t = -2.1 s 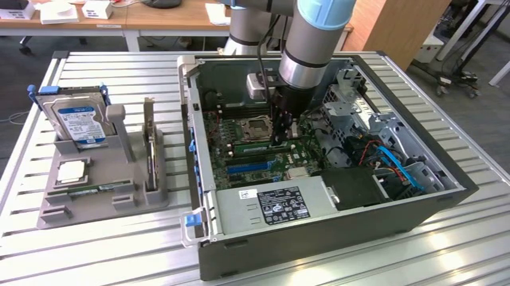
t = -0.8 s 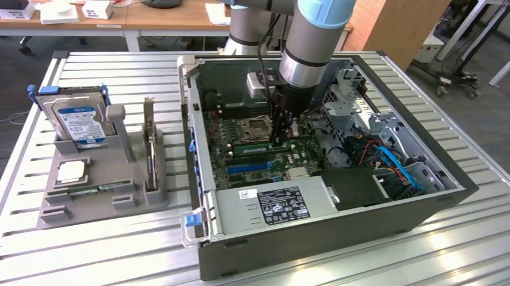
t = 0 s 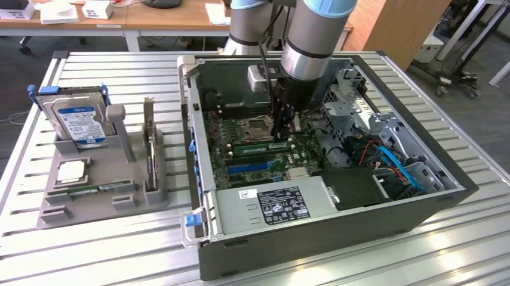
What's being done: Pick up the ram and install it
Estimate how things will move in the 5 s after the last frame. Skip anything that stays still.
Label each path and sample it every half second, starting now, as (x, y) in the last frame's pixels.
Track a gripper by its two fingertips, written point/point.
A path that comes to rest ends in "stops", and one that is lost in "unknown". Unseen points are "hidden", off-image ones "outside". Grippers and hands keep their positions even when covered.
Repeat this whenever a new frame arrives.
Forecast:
gripper: (275, 137)/(277, 142) (276, 133)/(278, 138) (276, 132)/(278, 137) (276, 132)/(278, 137) (276, 132)/(278, 137) (277, 134)/(277, 134) (277, 134)/(277, 134) (277, 134)/(277, 134) (274, 135)/(274, 135) (267, 135)/(267, 135) (260, 136)/(260, 136)

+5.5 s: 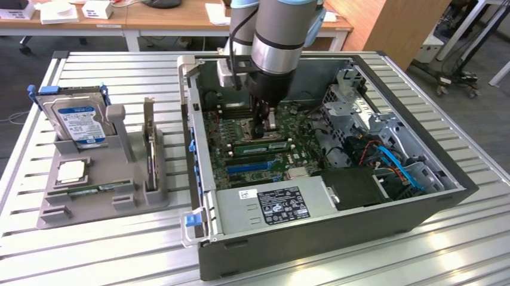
gripper: (256, 136)/(256, 136) (252, 137)/(252, 137) (247, 137)/(247, 137) (244, 138)/(244, 138) (243, 138)/(243, 138) (242, 139)/(242, 139) (241, 141)/(241, 141) stops

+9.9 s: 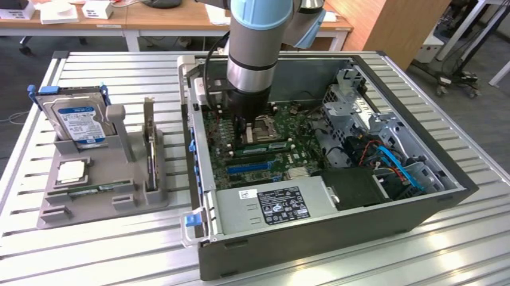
gripper: (239, 148)/(239, 148) (239, 149)/(239, 149) (239, 149)/(239, 149) (239, 149)/(239, 149) (239, 149)/(239, 149) (239, 149)/(239, 149) (241, 148)/(241, 148) (241, 148)/(241, 148) (241, 144)/(241, 144) (242, 140)/(242, 140) (242, 139)/(242, 139)

